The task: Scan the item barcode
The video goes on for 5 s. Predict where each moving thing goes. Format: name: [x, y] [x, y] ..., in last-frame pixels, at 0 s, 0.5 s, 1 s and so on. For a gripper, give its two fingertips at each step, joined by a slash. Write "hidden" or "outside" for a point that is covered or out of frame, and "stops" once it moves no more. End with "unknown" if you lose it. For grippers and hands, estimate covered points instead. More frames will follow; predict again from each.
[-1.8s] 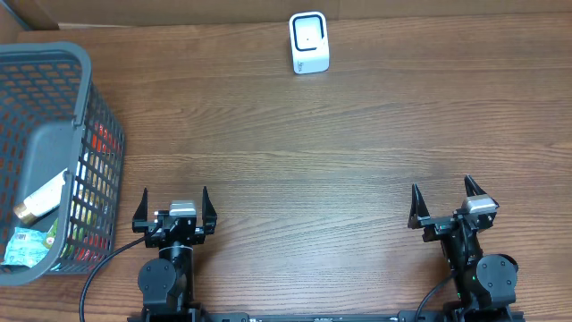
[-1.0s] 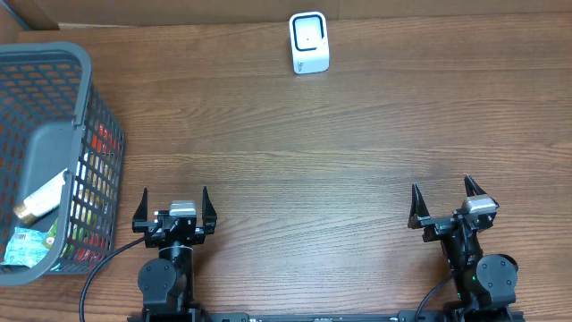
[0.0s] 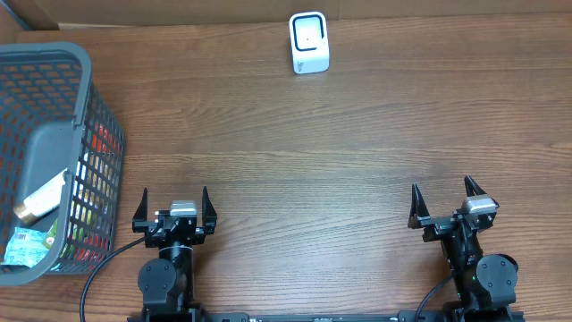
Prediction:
robot's left gripper: [149, 190]/[199, 190] [149, 190]/[199, 190] [150, 191]/[200, 189] [150, 191]/[200, 189] [151, 191]/[201, 189] [136, 190]/[192, 188] [132, 169]/[191, 173] [134, 124]/[194, 131] [119, 91]/[177, 85] outside/[15, 133] [28, 198]/[56, 157]
robot's right gripper: [415, 186]/[464, 178] [415, 186]/[464, 178] [416, 185]/[465, 177] [416, 184]/[465, 176] [416, 183]/[466, 175] [416, 182]/[468, 169] [419, 160]/[472, 147] [410, 138]/[462, 126] [385, 133]/[429, 122] [379, 137]/[421, 128] [378, 137]/[420, 129]

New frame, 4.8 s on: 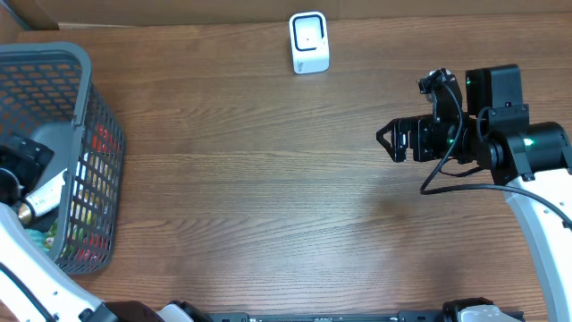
robot's left gripper: [19, 198]/[43, 151] [43, 204]/[75, 172] [50, 218]/[82, 197] [68, 219]/[90, 206] [73, 211]/[74, 211] [26, 170]/[26, 170] [25, 178]/[59, 146] [42, 200]/[78, 170] [27, 202]/[69, 176] [33, 204]/[79, 189] [49, 226]/[94, 213]
robot's right gripper: [378, 137]/[420, 129] [378, 137]/[420, 129] [378, 137]/[420, 129] [378, 137]/[420, 129] [377, 128]/[419, 120] [378, 123]/[418, 119] [377, 110]/[418, 114] [377, 109]/[417, 114] [377, 112]/[418, 117] [376, 112]/[416, 118] [374, 115]/[413, 122]

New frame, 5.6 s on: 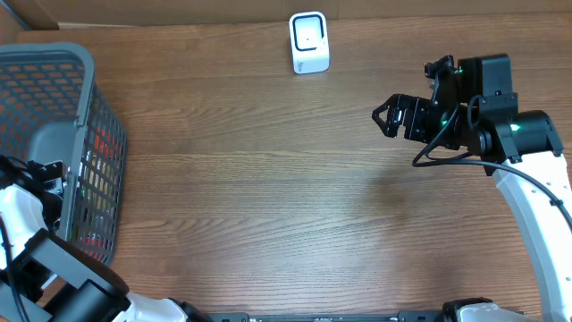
green snack pouch: hidden hidden [103, 174] [171, 125] [242, 133] [283, 158] [294, 162] stops
robot's left gripper: [69, 217]/[86, 211] [68, 214]/[68, 214] outside [148, 56]/[148, 56] [245, 114]/[245, 114] [274, 151]/[285, 147] [243, 106]/[286, 91] [59, 97]/[100, 52] [27, 195]/[54, 150] [66, 201]/[95, 167] [80, 200]/[106, 174]

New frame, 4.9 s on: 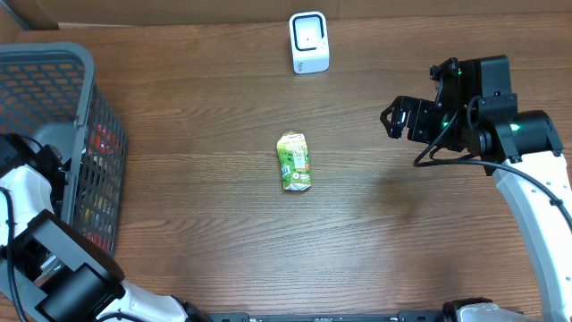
spaghetti pack with red ends: [94, 193] [96, 192] [97, 191] [96, 191] [96, 191] [99, 191] [66, 168] [31, 125] [171, 99] [258, 147] [266, 160]
robot's left gripper: [77, 201]/[104, 175] [94, 182]/[95, 181] [43, 148]/[43, 148] [55, 181]/[79, 159] [87, 198]/[111, 179] [102, 190]/[110, 184] [96, 185]/[98, 183] outside [185, 78]/[188, 78] [258, 140]/[261, 140] [252, 133]/[272, 130]

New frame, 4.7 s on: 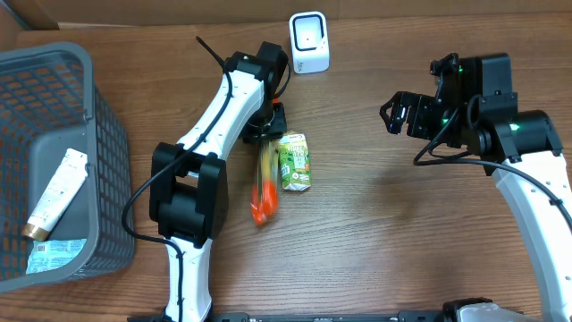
white tube with gold cap: [56, 194] [56, 194] [56, 194] [56, 194] [56, 194] [56, 194] [56, 194] [56, 194] [67, 194] [114, 170] [169, 139]
robot's left gripper: [255, 141]/[272, 139] [237, 113]/[259, 108] [145, 111]/[166, 99] [51, 131]/[78, 106] [13, 173]/[33, 147] [17, 186]/[41, 167] [41, 191]/[77, 181] [48, 191]/[82, 186] [69, 186]/[69, 185] [19, 138]/[20, 138] [93, 53]/[93, 53]

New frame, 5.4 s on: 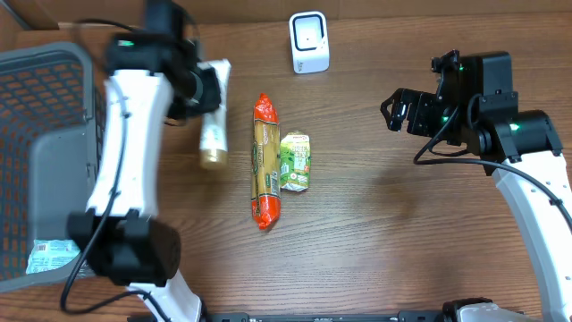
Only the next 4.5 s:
white tube with gold cap: [214, 115] [229, 145] [233, 165] stops
teal wipes packet: [56, 256] [56, 256] [56, 256] [56, 256] [56, 256] [56, 256] [56, 256] [56, 255] [53, 223] [28, 113]
robot's left gripper: [212, 107]/[212, 107] [234, 154]/[248, 151] [217, 107]/[245, 100] [77, 90]/[112, 70] [3, 245]/[24, 190] [54, 262]/[72, 218] [58, 271]/[76, 230] [66, 261]/[74, 245] [71, 238]/[71, 238] outside

